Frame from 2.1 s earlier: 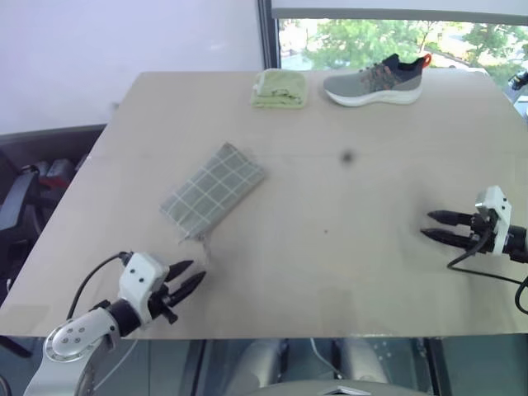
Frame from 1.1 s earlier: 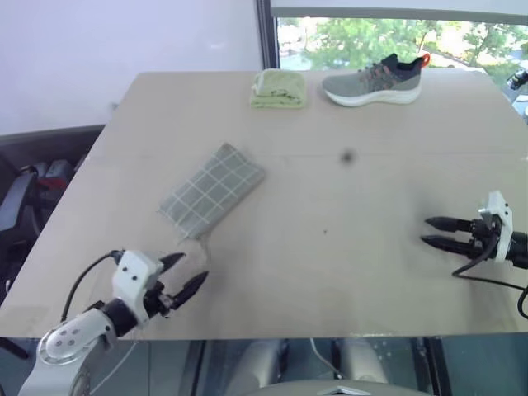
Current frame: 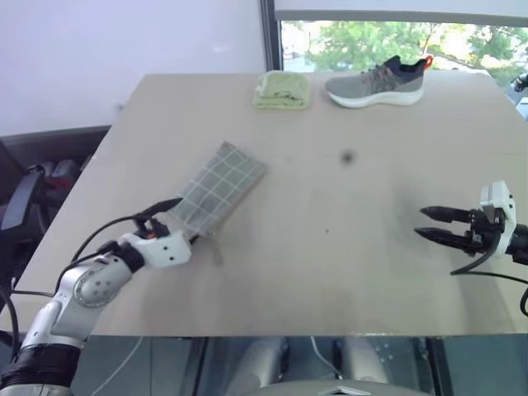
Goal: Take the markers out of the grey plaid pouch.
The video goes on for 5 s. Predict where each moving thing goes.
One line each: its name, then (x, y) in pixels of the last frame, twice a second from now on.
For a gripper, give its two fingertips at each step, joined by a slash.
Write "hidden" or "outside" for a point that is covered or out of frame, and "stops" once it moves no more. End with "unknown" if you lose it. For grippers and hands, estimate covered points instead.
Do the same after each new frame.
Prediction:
grey plaid pouch: (215, 189) (221, 182) (258, 179) (294, 181) (294, 182) (296, 183) (304, 185) (314, 187) stops
left gripper: (183, 198)/(200, 234) (207, 206)/(206, 214) (240, 200)/(238, 208) (274, 201)/(272, 209) (275, 202)/(272, 211) (276, 204)/(273, 213) (281, 207)/(278, 215) (289, 209)/(286, 217) stops
right gripper: (419, 210)/(413, 229) (405, 211)/(399, 230) (343, 214)/(336, 233) (295, 220)/(286, 239) (296, 214)/(287, 232) (296, 211)/(288, 227) (302, 216)/(300, 221) (345, 190)/(343, 194) (405, 167)/(399, 173) (392, 171)/(373, 196) (382, 168)/(373, 203)

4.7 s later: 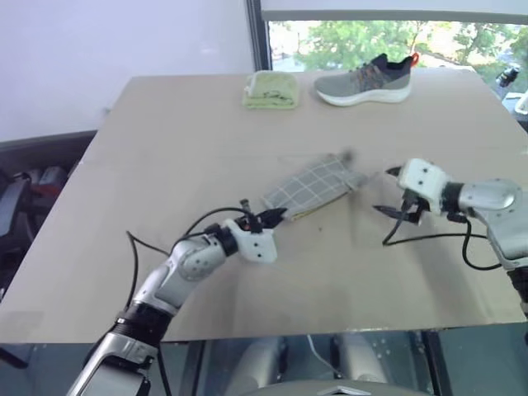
grey plaid pouch: (313, 186) (314, 186) (318, 187) (323, 187) (323, 187) (323, 187) (324, 187) stops
left gripper: (288, 209)/(285, 216) (290, 210)/(287, 217) (293, 210)/(290, 217) (297, 209)/(294, 216) (300, 207)/(297, 215) stops
right gripper: (385, 172)/(372, 206) (380, 165)/(374, 201) (377, 172)/(374, 192) (377, 177)/(377, 183) (370, 182)/(370, 188) (370, 187)/(370, 193) (369, 190)/(369, 196) (375, 189)/(374, 195) (392, 185)/(383, 195) (391, 188)/(378, 200) (371, 193)/(362, 202)

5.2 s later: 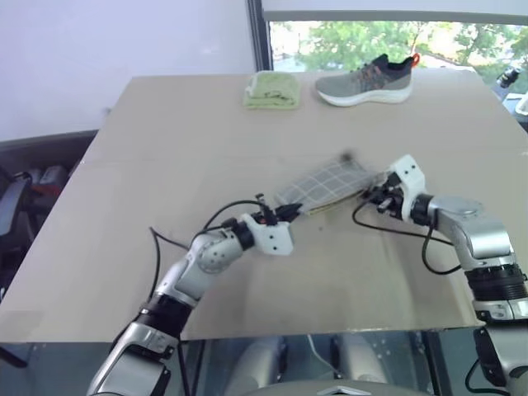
grey plaid pouch: (328, 185) (334, 183) (399, 158) (345, 169) (342, 176) (338, 177) (337, 178) (340, 180) (341, 181) (337, 181) (334, 185)
left gripper: (303, 204)/(299, 212) (313, 205)/(310, 211) (303, 204)/(303, 207) (293, 186)/(300, 200) (287, 174)/(296, 189) (302, 179)/(307, 189) (309, 181)/(312, 189) (311, 182)/(314, 189) (315, 182)/(317, 189) (322, 186)/(322, 195) (325, 187)/(325, 197)
right gripper: (368, 190)/(362, 196) (375, 181)/(372, 185) (435, 163)/(431, 170) (377, 174)/(374, 177) (375, 180)/(371, 183) (368, 183)/(365, 187) (365, 184)/(362, 188) (372, 191)/(367, 198) (369, 192)/(363, 202) (342, 186)/(339, 191) (338, 183)/(337, 203)

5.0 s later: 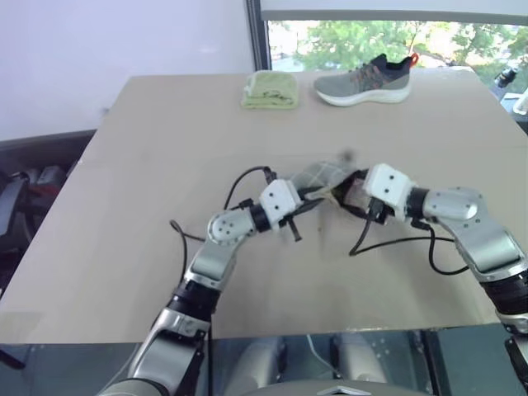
grey plaid pouch: (334, 185) (337, 176) (342, 182) (347, 188) (349, 191) (353, 192) (353, 191) (356, 194) (358, 190) (359, 193) (356, 196)
left gripper: (325, 187)/(325, 197) (322, 181)/(328, 191) (325, 182)/(330, 192) (328, 186)/(335, 196) (332, 190)/(338, 201) (330, 189)/(337, 199) (331, 189)/(337, 199) (332, 191)/(339, 202) (335, 190)/(343, 200) (341, 197)/(348, 207) (338, 199)/(345, 208)
right gripper: (338, 183)/(337, 203) (332, 183)/(335, 200) (340, 183)/(339, 192) (344, 184)/(341, 192) (350, 183)/(346, 200) (363, 179)/(357, 215) (363, 191)/(361, 198) (376, 179)/(369, 211) (365, 178)/(363, 204) (356, 183)/(355, 205) (353, 192)/(353, 205)

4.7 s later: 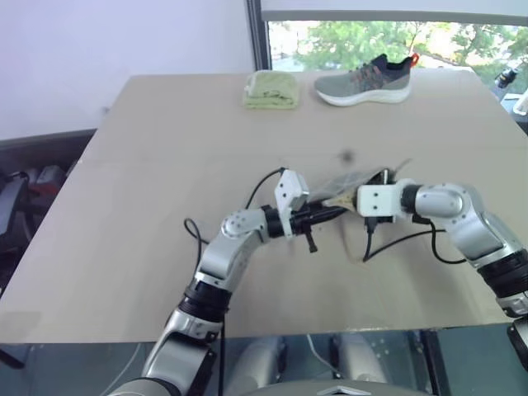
grey plaid pouch: (357, 195) (355, 197) (354, 194) (362, 182) (371, 195) (369, 197) (367, 199) (368, 203) (372, 210) (373, 220) (369, 227)
green marker: hidden hidden (374, 208) (395, 217) (398, 227) hidden hidden (457, 217) (457, 217) (457, 217) hidden
left gripper: (341, 199)/(349, 208) (336, 199)/(342, 208) (331, 199)/(335, 209) (328, 195)/(330, 205) (325, 190)/(333, 197) (324, 192)/(332, 199) (323, 194)/(330, 202) (325, 198)/(333, 206) (336, 208)/(344, 216) (344, 218)/(351, 224) (343, 225)/(350, 230)
right gripper: (352, 188)/(351, 205) (354, 194)/(353, 205) (360, 201)/(360, 208) (382, 211)/(381, 220) (393, 220)/(392, 232) (381, 209)/(380, 220) (369, 198)/(368, 208) (352, 194)/(354, 203) (362, 200)/(363, 215) (362, 211)/(366, 229) (353, 224)/(359, 237)

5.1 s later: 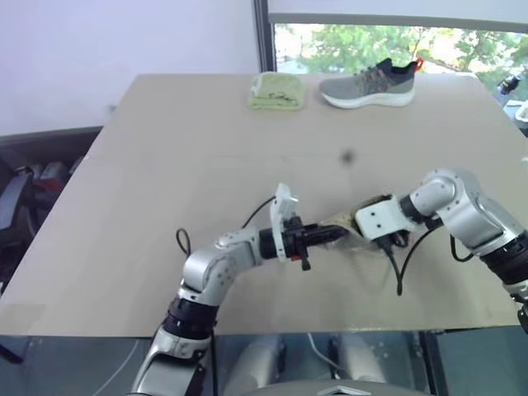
grey plaid pouch: (368, 227) (362, 220) (357, 218) (361, 221) (358, 225) (353, 228) (352, 229) (351, 229) (353, 229) (358, 235) (341, 218)
black marker with red cap: hidden hidden hidden hidden (356, 232) (355, 232) hidden hidden (359, 231) (366, 241) (371, 194)
left gripper: (342, 226)/(349, 231) (329, 215)/(337, 222) (321, 210)/(329, 218) (322, 209)/(331, 217) (323, 219)/(331, 227) (325, 230)/(332, 237) (326, 233)/(333, 239) (326, 233)/(333, 239) (326, 233)/(334, 240) (324, 227)/(332, 234) (305, 216)/(312, 223)
right gripper: (352, 225)/(356, 237) (347, 214)/(352, 225) (348, 212)/(351, 220) (347, 214)/(358, 224) (346, 223)/(353, 232) (345, 227)/(347, 238) (341, 225)/(343, 241) (338, 225)/(341, 242) (347, 228)/(348, 237) (361, 236)/(361, 244) (366, 189)/(367, 198)

